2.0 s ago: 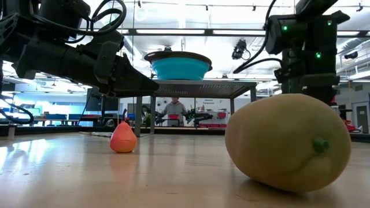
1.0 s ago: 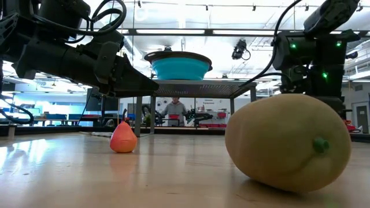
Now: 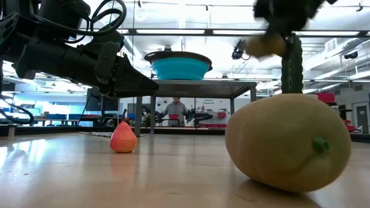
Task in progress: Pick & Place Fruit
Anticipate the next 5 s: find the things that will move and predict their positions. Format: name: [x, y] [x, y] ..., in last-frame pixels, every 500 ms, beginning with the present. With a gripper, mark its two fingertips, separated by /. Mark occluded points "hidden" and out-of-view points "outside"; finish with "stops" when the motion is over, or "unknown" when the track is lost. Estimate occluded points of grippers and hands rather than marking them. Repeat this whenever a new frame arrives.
brown oval fruit: [265, 46] [204, 13] [193, 26] hidden hidden hidden hidden hidden hidden hidden hidden
robot's left gripper: [153, 93]/[158, 87] [153, 92]/[158, 86] [153, 92]/[158, 88] [153, 93]/[158, 88] [153, 93]/[158, 88] [152, 94]/[157, 89] [154, 90]/[159, 82] [156, 87]/[160, 79] stops
robot's right gripper: [261, 42]/[259, 60] [194, 9]/[200, 21] [177, 29]/[185, 35] [178, 47]/[187, 51] [178, 40]/[189, 45] [192, 22]/[193, 37] [273, 38]/[263, 64] outside outside outside outside

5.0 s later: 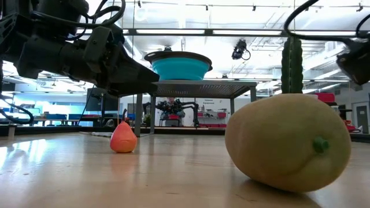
yellow-orange fruit: hidden hidden hidden hidden hidden [182, 42] [191, 54] hidden hidden hidden hidden
robot's left gripper: [157, 88]/[158, 78] [157, 88]/[158, 78] [157, 88]/[158, 78] [156, 87]/[159, 78] [156, 87]/[159, 78] [156, 87]/[159, 79] [155, 89]/[158, 81] [155, 90]/[158, 83] [155, 91]/[158, 83] [140, 51]/[111, 21] [137, 76]/[118, 57]
robot's right gripper: outside outside outside [322, 95]/[327, 110] [185, 21]/[193, 32] [173, 31]/[181, 38] [176, 36]/[187, 43] [176, 20]/[188, 29] [197, 32]/[198, 52] [274, 86]/[259, 102] [269, 105]/[256, 118]

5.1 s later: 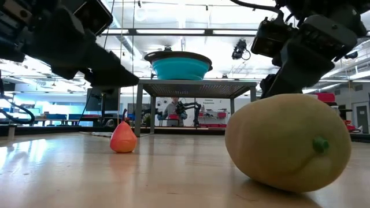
small red pear: [123, 138] [123, 138] [123, 138] [123, 138] [124, 136] [131, 127] [166, 27] [177, 36] hidden hidden hidden
robot's left gripper: [136, 82]/[116, 65] [131, 101]/[113, 91] [140, 89]/[125, 78] [144, 114]/[132, 111] [139, 119]/[131, 117] [142, 107]/[141, 107] [169, 12]/[169, 12] [179, 27]/[180, 27] [177, 52]/[180, 51] [168, 26]/[171, 19] [158, 31]/[153, 20]
robot's right gripper: [266, 104]/[253, 118] [252, 91]/[245, 111] [253, 76]/[245, 99] [255, 77]/[247, 100] [254, 77]/[246, 100] [254, 77]/[246, 100] [254, 76]/[247, 100] [245, 70]/[241, 94] [243, 68]/[240, 92] [244, 69]/[240, 92] [328, 22]/[283, 85]

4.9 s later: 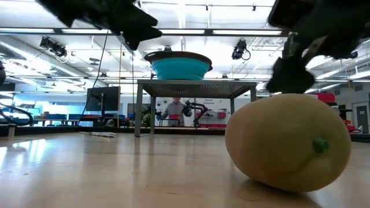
small red pear: hidden hidden hidden hidden hidden hidden hidden [220, 26] [203, 23] [187, 28] [180, 40]
robot's left gripper: [162, 34]/[158, 23] [142, 53]/[135, 42] [145, 72]/[140, 64] [150, 78]/[147, 70] [152, 77]/[151, 70] [152, 78]/[152, 71] [152, 77]/[152, 70] [152, 77]/[150, 70] stops
robot's right gripper: [298, 41]/[267, 91] outside outside outside outside outside outside [277, 32]/[276, 32] [196, 12]/[197, 13] [183, 18]/[183, 18] [175, 32]/[175, 32]

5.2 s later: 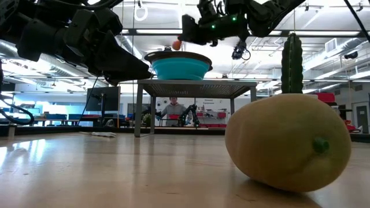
robot's left gripper: [150, 75]/[148, 68] [150, 75]/[148, 68] [147, 77]/[144, 70] [147, 77]/[144, 70] [139, 60]/[129, 45] [69, 36]/[37, 10] outside outside outside outside outside
robot's right gripper: [177, 36]/[178, 37] [178, 45]/[179, 46] [174, 20]/[178, 24] [201, 24]/[197, 34] [249, 41]/[239, 54] [251, 68]/[242, 77] [254, 72]/[244, 81] [254, 72]/[244, 81] [252, 73]/[243, 81] stops

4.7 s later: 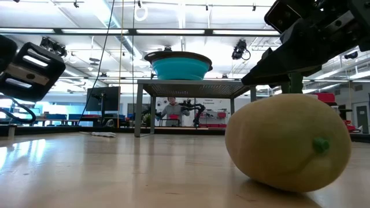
robot's left gripper: outside outside outside [167, 16]/[167, 16] [166, 38]/[166, 38] [163, 41]/[168, 38] [164, 31]/[165, 19] [142, 53]/[140, 41] [138, 77]/[135, 67] [133, 76]/[128, 65] [131, 77]/[125, 65]
robot's right gripper: [251, 75]/[242, 83] [251, 76]/[242, 83] [252, 77]/[243, 84] [249, 78]/[241, 84] [247, 78]/[240, 84] [247, 78]/[240, 85] [250, 77]/[242, 84] [240, 39]/[229, 56] [235, 2]/[211, 43] outside/[229, 71] [274, 65]/[218, 104]

